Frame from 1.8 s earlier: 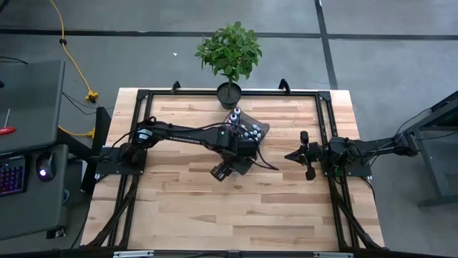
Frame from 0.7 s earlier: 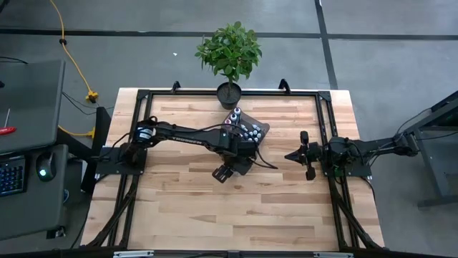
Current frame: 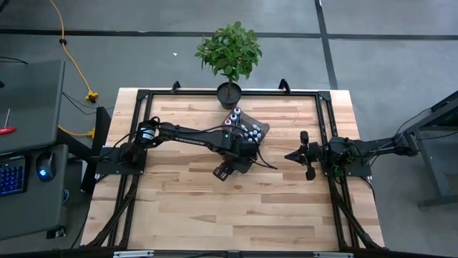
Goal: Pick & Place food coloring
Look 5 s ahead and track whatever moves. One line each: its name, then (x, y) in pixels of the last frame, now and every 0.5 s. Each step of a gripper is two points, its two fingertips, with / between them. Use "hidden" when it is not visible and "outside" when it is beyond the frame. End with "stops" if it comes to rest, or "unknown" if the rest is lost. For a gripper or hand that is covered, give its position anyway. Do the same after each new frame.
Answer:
robot's left gripper: (239, 162)/(233, 169) (238, 163)/(233, 171) (237, 164)/(234, 169) (235, 162)/(232, 166) (232, 154)/(229, 158) (235, 123)/(234, 129) (240, 117)/(240, 122) (236, 122)/(238, 127) (237, 126)/(238, 130) stops

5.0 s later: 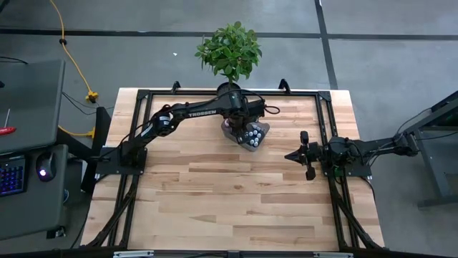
robot's left gripper: (237, 126)/(239, 130) (237, 125)/(239, 131) (237, 122)/(240, 129) (244, 119)/(246, 126) (253, 117)/(254, 125) (235, 125)/(234, 134) (210, 131)/(208, 140) (186, 137)/(186, 144) (182, 147)/(181, 153) (182, 148)/(180, 154) (183, 156)/(181, 162)

